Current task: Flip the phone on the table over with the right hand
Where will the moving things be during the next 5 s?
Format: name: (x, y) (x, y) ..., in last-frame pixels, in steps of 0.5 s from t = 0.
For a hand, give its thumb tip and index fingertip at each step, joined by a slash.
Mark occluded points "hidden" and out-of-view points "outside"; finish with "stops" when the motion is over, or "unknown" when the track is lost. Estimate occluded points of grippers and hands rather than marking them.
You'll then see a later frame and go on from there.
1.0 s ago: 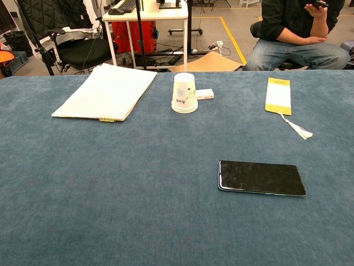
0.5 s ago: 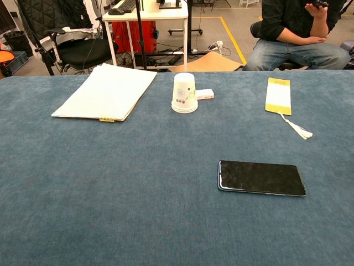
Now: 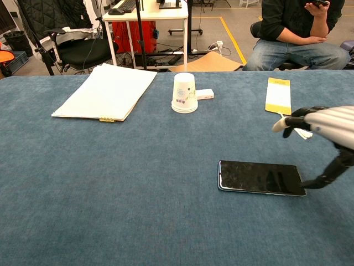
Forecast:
light blue smartphone: (262, 178) (262, 178) (262, 178) (262, 178) (262, 181) (236, 162) (217, 142) (212, 142) (217, 162) (229, 176) (231, 179)
five-fingered robot hand: (300, 185)/(274, 130) (254, 190)/(233, 144) (243, 196)/(223, 153) (243, 197)/(228, 157) (242, 198)/(232, 162) (219, 175)/(213, 137) (205, 131)/(206, 110) (211, 115)/(215, 121) (218, 133)/(222, 144) (240, 132)/(238, 119) (269, 113)/(266, 66)

